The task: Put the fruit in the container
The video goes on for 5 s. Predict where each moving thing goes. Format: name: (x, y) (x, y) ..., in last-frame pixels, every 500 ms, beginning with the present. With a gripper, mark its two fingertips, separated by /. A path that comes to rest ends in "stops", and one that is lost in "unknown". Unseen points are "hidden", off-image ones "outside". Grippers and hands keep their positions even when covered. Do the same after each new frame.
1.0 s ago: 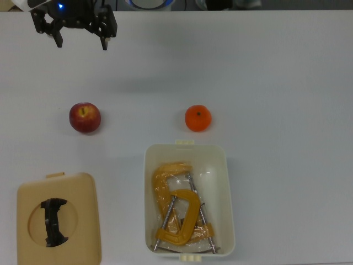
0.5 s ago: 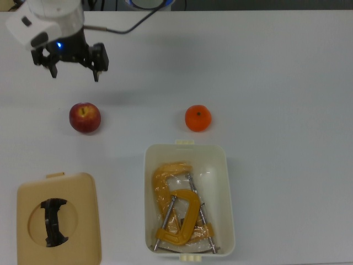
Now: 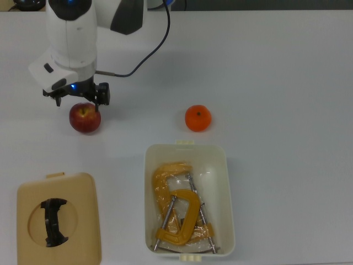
red apple: (85, 118) (79, 118) (81, 119) (100, 119) (162, 144) (168, 174) stops
orange tangerine: (198, 118) (198, 118) (198, 118) (198, 118) (198, 118) (198, 118) (198, 118) (198, 118) (198, 118) (196, 120) (190, 125)
gripper: (61, 103)/(96, 108) (66, 117)/(98, 123) (66, 119)/(96, 127) (87, 117)/(118, 130) (150, 142)/(180, 155) (149, 145)/(181, 161) (168, 108)/(203, 115) (191, 105)/(223, 108) (185, 111)/(215, 114) (189, 122)/(214, 126) (176, 126)/(206, 133)

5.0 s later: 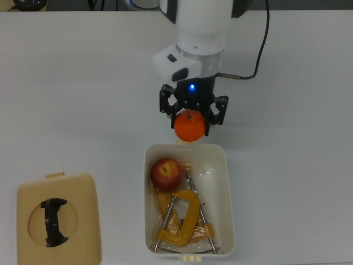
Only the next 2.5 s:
orange tangerine: (190, 125) (180, 144) (207, 187) (206, 182) stops
gripper: (176, 126)/(206, 133) (168, 141)/(198, 152) (159, 145)/(193, 160) (128, 99)/(166, 103) (81, 44)/(122, 47) (64, 14)/(107, 15)

